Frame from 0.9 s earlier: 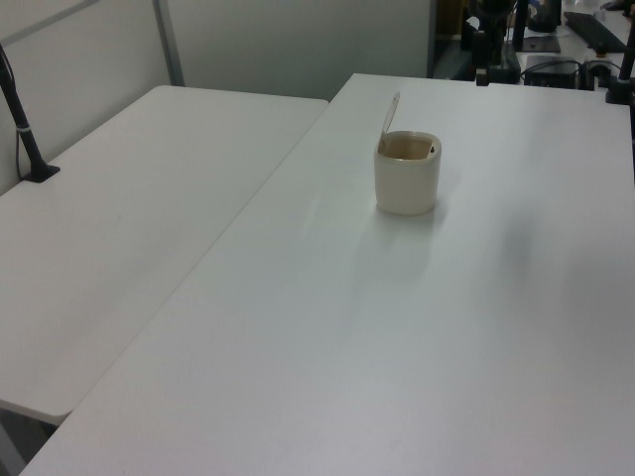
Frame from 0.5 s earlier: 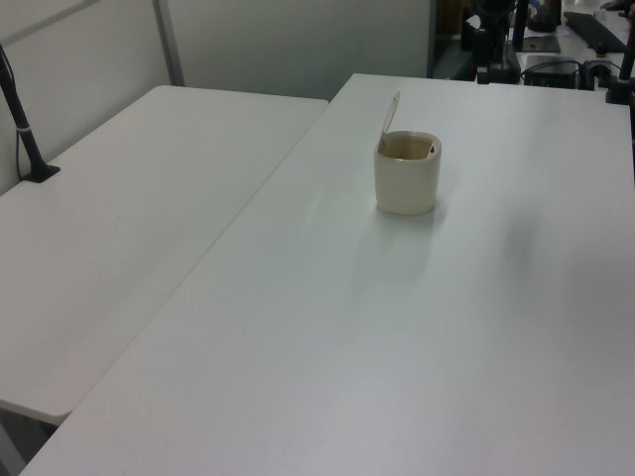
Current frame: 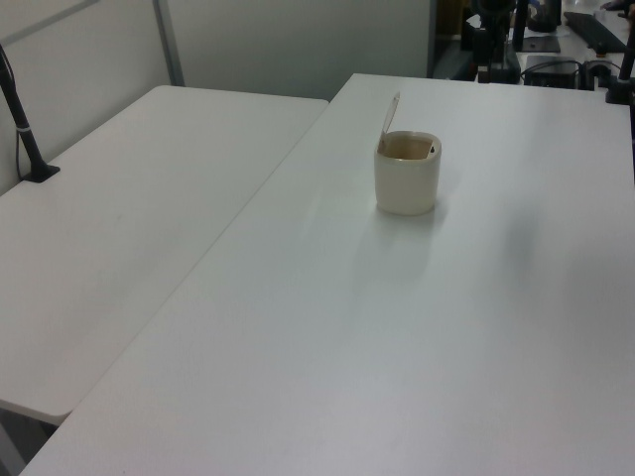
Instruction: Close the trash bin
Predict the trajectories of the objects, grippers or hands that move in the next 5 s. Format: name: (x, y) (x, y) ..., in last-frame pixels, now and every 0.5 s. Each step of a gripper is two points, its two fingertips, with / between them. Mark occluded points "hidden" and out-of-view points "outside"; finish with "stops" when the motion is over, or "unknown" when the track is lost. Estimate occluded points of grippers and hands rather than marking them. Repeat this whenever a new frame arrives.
cream trash bin lid: (389, 121) (389, 121) (389, 121) (389, 121) (389, 121) (389, 121) (395, 125) (404, 136) (407, 144) stops
gripper: (497, 63)/(485, 82) (495, 70)/(487, 84) (455, 72)/(455, 72) (414, 62)/(413, 62) (393, 79)/(393, 79) (385, 91)/(385, 91) (400, 105)/(400, 105) (414, 129)/(414, 129) (421, 146)/(421, 146) stops

